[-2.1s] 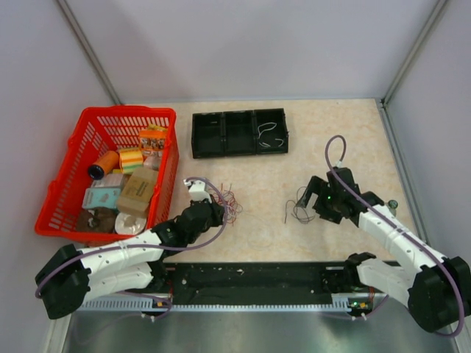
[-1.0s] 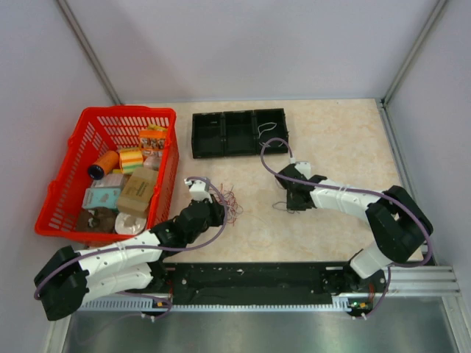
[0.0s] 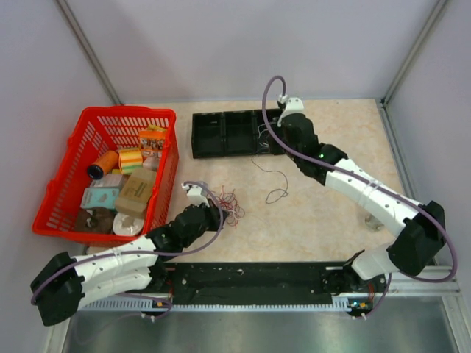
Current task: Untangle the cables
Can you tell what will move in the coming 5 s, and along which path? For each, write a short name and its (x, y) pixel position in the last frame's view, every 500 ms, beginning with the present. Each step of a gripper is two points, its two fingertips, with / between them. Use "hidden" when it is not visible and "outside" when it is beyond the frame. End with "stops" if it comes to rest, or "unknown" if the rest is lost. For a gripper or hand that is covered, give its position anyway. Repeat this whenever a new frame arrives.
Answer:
long purple cable: (271, 179) (278, 189) (279, 189) (279, 187) (280, 190) (278, 189) (265, 176) (223, 124) (200, 123) (208, 135) (208, 135)
robot's right gripper: (267, 139)/(267, 139) (270, 176)/(271, 176) (270, 198)/(288, 198) (283, 190)/(301, 191) (273, 187)/(287, 180) (271, 190)/(279, 185) (275, 180)/(275, 180) (229, 110)/(229, 110) (207, 121)/(207, 121) (198, 126)/(209, 119) (232, 129)/(248, 124)

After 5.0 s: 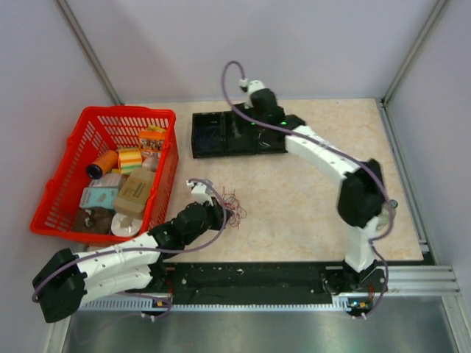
red cable: (230, 206) (245, 206) (245, 198) (242, 194) (242, 196) (249, 210) (255, 214) (253, 213) hidden (236, 106) (248, 124)
red cable: (231, 207) (246, 208) (246, 202) (242, 197) (242, 199) (248, 214) (255, 217) (254, 215) (280, 209) stops
red cable: (231, 207) (248, 207) (248, 199) (244, 195) (244, 198) (250, 210) (258, 212) (257, 210) (291, 207) (287, 207) (284, 207)
short purple cable: (233, 210) (246, 205) (246, 197) (242, 194) (243, 197) (248, 211) (254, 217) (253, 215) (288, 206) (285, 207) (283, 207)
short white cable: (232, 209) (246, 206) (247, 199) (243, 195) (243, 198) (249, 211) (255, 216) (254, 215) (288, 207) (285, 209) (283, 208)
robot's left gripper: (232, 212)/(232, 212) (245, 191)/(245, 191) (244, 182)/(244, 182) (240, 176)/(240, 176) (240, 176)/(240, 176) (239, 199)/(253, 204) (253, 215)/(256, 216) (253, 211)/(253, 211) (153, 143)/(153, 143) (235, 109)/(235, 109) (255, 128)/(255, 128)
robot's right gripper: (233, 129)/(250, 125) (254, 206)/(263, 200) (256, 196)/(267, 188) (247, 205)/(254, 201) (243, 204)/(243, 204) (252, 204)/(252, 204) (254, 205)/(254, 205) (263, 199)/(263, 199) (305, 204)/(305, 204) (294, 205)/(294, 205) (292, 205)/(292, 205)

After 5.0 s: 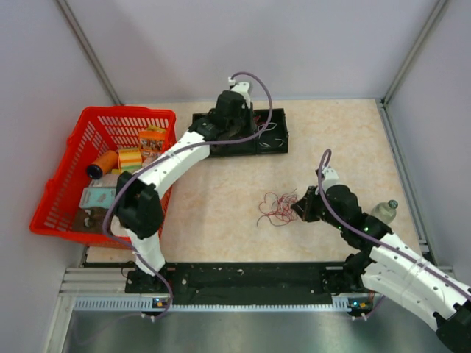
red cable: (249, 124) (244, 129) (241, 136) stops
red cable: (276, 209) (276, 209) (276, 210) (273, 213) (274, 215) (271, 214) (269, 213) (268, 213) (266, 212) (255, 201) (244, 190)
red cable: (284, 207) (284, 207) (283, 208) (280, 214) (276, 216) (273, 216) (270, 217) (269, 217) (270, 217) (274, 214) (277, 211)
short purple cable: (283, 207) (283, 207) (282, 208) (277, 213) (272, 216) (269, 218) (266, 218) (266, 218) (265, 218) (264, 214) (262, 210)
short white cable: (283, 208) (283, 208) (282, 209) (277, 214) (273, 216) (270, 218) (267, 218) (266, 218) (266, 218) (267, 215) (268, 211)
robot's left gripper: (254, 126)/(254, 126) (245, 128)/(245, 128) (240, 134)/(255, 133) (258, 181)/(267, 188) (269, 212)/(276, 219) (273, 210)/(277, 213) (269, 204)/(269, 204) (269, 205)/(269, 205) (269, 205)/(269, 205) (269, 206)/(269, 206) (232, 179)/(232, 179)
robot's right gripper: (292, 205)/(292, 205) (292, 205)/(292, 205) (291, 207)/(291, 207) (282, 209)/(282, 209) (274, 204)/(274, 204) (272, 203)/(272, 203) (273, 203)/(273, 203) (269, 199)/(271, 199) (271, 199)/(274, 199) (267, 199)/(267, 199) (302, 201)/(302, 201)

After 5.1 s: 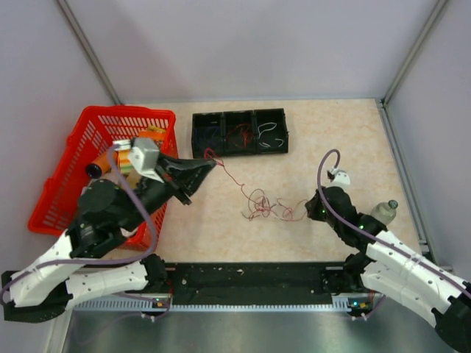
red cable: (241, 188) (209, 142) (192, 116) (197, 116) (251, 132) (234, 136) (238, 150) (237, 148) (240, 140) (238, 145) (235, 135)
short purple cable: (261, 209) (265, 229) stops
short white cable: (268, 210) (263, 226) stops
robot's left gripper: (216, 160)/(216, 160) (157, 65)/(157, 65) (181, 9)/(181, 9) (204, 27)/(204, 27) (247, 63)/(247, 63) (252, 78)/(252, 78) (248, 93)/(248, 93) (243, 93)/(243, 93) (241, 94)/(241, 94) (228, 122)/(228, 122) (232, 120)/(232, 120)
robot's right gripper: (307, 204)/(307, 204) (310, 205)/(310, 205) (309, 206)/(310, 206) (289, 198)/(306, 196) (261, 156)/(274, 137) (236, 149)/(243, 131) (222, 149)/(227, 139) (242, 151)/(253, 141) (226, 146)/(234, 136) (235, 135)/(235, 135) (225, 105)/(225, 105)

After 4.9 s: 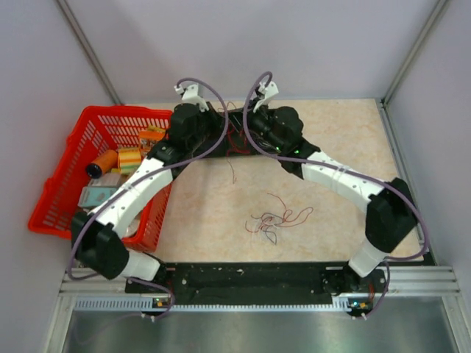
red cable: (234, 140) (236, 119) (234, 110) (235, 113) (239, 125) (240, 124) (240, 116) (243, 124) (239, 131) stops
robot's left gripper: (228, 120)/(228, 120) (235, 118)/(235, 118) (237, 119)/(238, 118) (231, 128)/(239, 125) (224, 128)/(235, 124) (213, 121)/(224, 119) (213, 153)/(227, 153) (209, 153)/(223, 154) (209, 154)/(222, 155) (212, 160)/(226, 161) (254, 206)/(269, 213)
robot's right gripper: (226, 112)/(226, 112) (229, 97)/(229, 96) (224, 98)/(224, 98) (228, 103)/(228, 103) (237, 119)/(237, 119) (241, 112)/(241, 112) (241, 102)/(241, 102) (240, 116)/(240, 116) (230, 127)/(230, 127) (231, 135)/(247, 134) (290, 198)/(312, 200)

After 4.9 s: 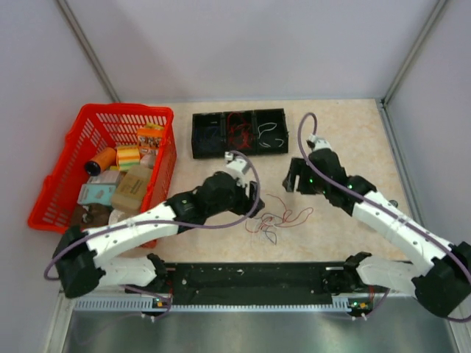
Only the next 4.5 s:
red cable: (280, 216) (278, 217) (276, 214) (256, 205) (250, 206) (245, 208) (251, 202) (273, 179) (269, 160) (304, 126)
short purple cable: (267, 227) (267, 228) (268, 225) (243, 202) (243, 204) (243, 206) (235, 207) (285, 194) (274, 186) (262, 206)
short white cable: (263, 227) (263, 227) (263, 225) (243, 205) (243, 206) (244, 210) (234, 212) (286, 194) (274, 183) (289, 148)
robot's left gripper: (248, 199)/(264, 205) (263, 211)/(279, 218) (262, 221)/(262, 221) (234, 197)/(234, 197) (235, 199)/(235, 199) (235, 200)/(235, 200) (222, 195)/(236, 197) (233, 198)/(254, 202) (267, 194)/(283, 200) (257, 204)/(257, 204)
robot's right gripper: (284, 183)/(302, 184) (293, 218)/(309, 224) (298, 209)/(298, 209) (330, 151)/(330, 151) (267, 217)/(279, 208) (250, 220)/(255, 213) (258, 196)/(258, 196) (267, 147)/(267, 147) (267, 138)/(267, 138) (322, 81)/(322, 81)

